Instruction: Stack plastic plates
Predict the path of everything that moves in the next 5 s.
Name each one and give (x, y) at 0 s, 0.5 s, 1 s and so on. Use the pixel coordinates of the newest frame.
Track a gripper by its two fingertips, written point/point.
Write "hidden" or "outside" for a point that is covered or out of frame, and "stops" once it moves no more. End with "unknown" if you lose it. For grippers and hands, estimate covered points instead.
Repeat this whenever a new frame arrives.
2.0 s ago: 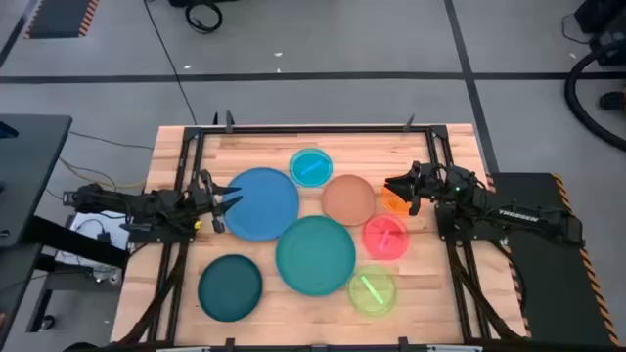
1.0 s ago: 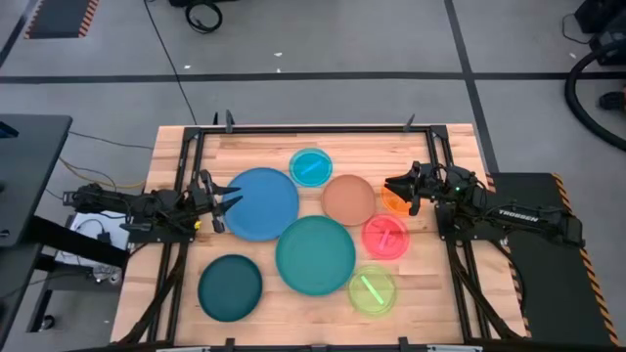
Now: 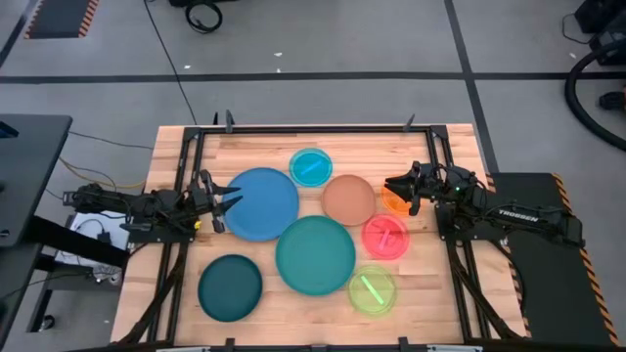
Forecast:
robot's left gripper: (241, 189)/(244, 196) (241, 189)/(244, 196) (239, 186)/(241, 193) (240, 188)/(241, 195) (250, 200)/(250, 207) (255, 201)/(256, 208) (267, 224)/(267, 233) (272, 238)/(271, 246) (279, 255)/(278, 263) (292, 265)/(289, 278) (297, 271)/(293, 284)
robot's right gripper: (385, 185)/(385, 180) (385, 185)/(385, 180) (385, 184)/(386, 179) (393, 167)/(394, 162) (399, 163)/(398, 158) (385, 174)/(384, 170) (376, 180)/(376, 176) (358, 193)/(359, 187) (340, 208)/(341, 202) stops

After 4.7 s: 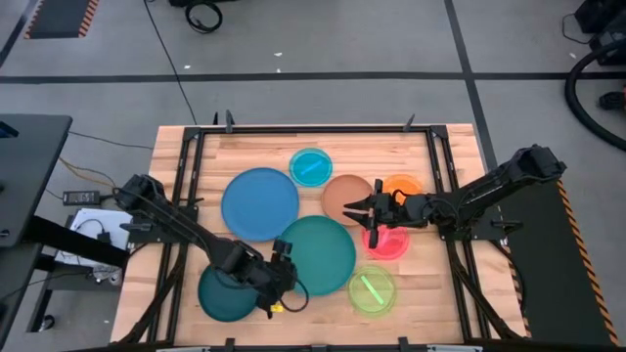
large blue plate: (260, 203) (260, 203) (260, 203) (253, 198) stops
large teal green plate: (315, 255) (315, 255) (315, 255) (309, 249) (308, 245) (267, 219) (245, 201) (241, 193) stops
robot's left gripper: (296, 270)/(292, 284) (295, 278)/(289, 290) (290, 275)/(286, 284) (287, 279)/(286, 280) (288, 278)/(288, 279) (261, 251)/(261, 253) (247, 234)/(247, 235) (249, 226)/(249, 227) (248, 219)/(249, 226) (252, 219)/(253, 228) (260, 253)/(260, 263)

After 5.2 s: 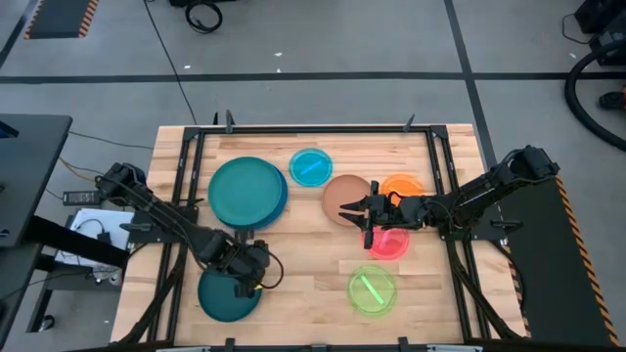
dark teal plate: (230, 287) (230, 287) (230, 287) (230, 287) (230, 287) (230, 286) (233, 280) (249, 278) (258, 263) (255, 235) (251, 214)
robot's left gripper: (259, 262)/(259, 272) (254, 283)/(255, 293) (262, 306)/(265, 315) (258, 302)/(263, 309) (256, 299)/(263, 306) (255, 300)/(261, 307) (255, 301)/(257, 303) (257, 303)/(258, 304) (269, 293)/(270, 294) (253, 265)/(253, 266) (245, 246)/(245, 247)
robot's right gripper: (339, 213)/(340, 207) (339, 213)/(340, 207) (338, 195)/(339, 188) (335, 189)/(336, 182) (335, 190)/(336, 183) (335, 191)/(336, 184) stops

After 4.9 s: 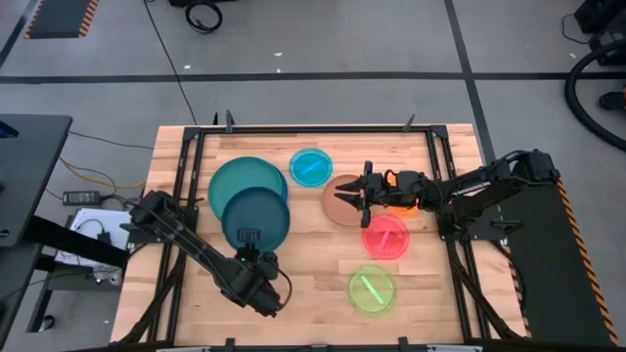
dark teal plate: (255, 219) (235, 196) (240, 192) stops
robot's left gripper: (251, 252)/(251, 253) (234, 228)/(234, 229) (236, 217)/(236, 217) (244, 212)/(244, 213) (242, 217)/(242, 218) (246, 212)/(247, 222) (290, 215)/(289, 226) (304, 215)/(303, 226) (306, 221)/(306, 231) (311, 227)/(308, 236) (318, 218)/(315, 227)
robot's right gripper: (335, 195)/(335, 188) (335, 195)/(335, 189) (335, 195)/(335, 189) (335, 198)/(335, 191) (335, 200)/(335, 194) (335, 197)/(336, 190) (338, 196)/(340, 191) (345, 206)/(347, 201) (357, 200)/(360, 196) (362, 182)/(366, 178) (365, 178)/(369, 175)

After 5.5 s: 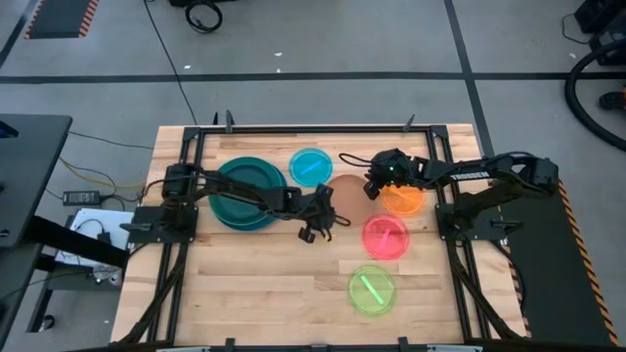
terracotta plate: (348, 199) (348, 199) (343, 197) (337, 203) (316, 207) (298, 203) (282, 199) (270, 195) (257, 192) (253, 186) (245, 188)
small translucent cyan plate: (311, 167) (311, 167) (296, 155) (292, 151) stops
robot's left gripper: (333, 213)/(329, 221) (329, 212)/(325, 220) (326, 219)/(325, 220) (323, 229)/(323, 230) (308, 233)/(308, 234) (291, 233)/(291, 234) (281, 231)/(281, 232) (270, 227)/(270, 227) (259, 223)/(259, 224) (253, 213)/(253, 214) (246, 212)/(247, 213)
robot's right gripper: (365, 176)/(368, 172) (362, 177)/(365, 174) (359, 176)/(363, 172) (359, 177)/(362, 173) (358, 178)/(361, 174) (355, 180)/(358, 176) stops

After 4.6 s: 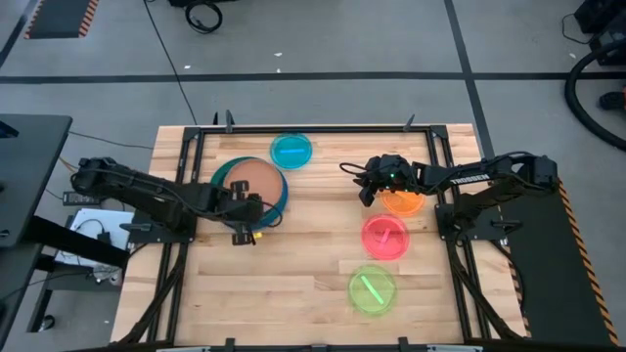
terracotta plate: (252, 185) (243, 188) (243, 189) (243, 189) (243, 189) (243, 189) (243, 189) (243, 189) (241, 190) stops
robot's left gripper: (256, 213)/(256, 214) (246, 211)/(247, 212) (250, 203)/(252, 211) (259, 192)/(262, 200) (276, 190)/(277, 199) (290, 181)/(291, 190) (295, 169)/(297, 177) (289, 165)/(290, 172) (288, 175)/(288, 176) stops

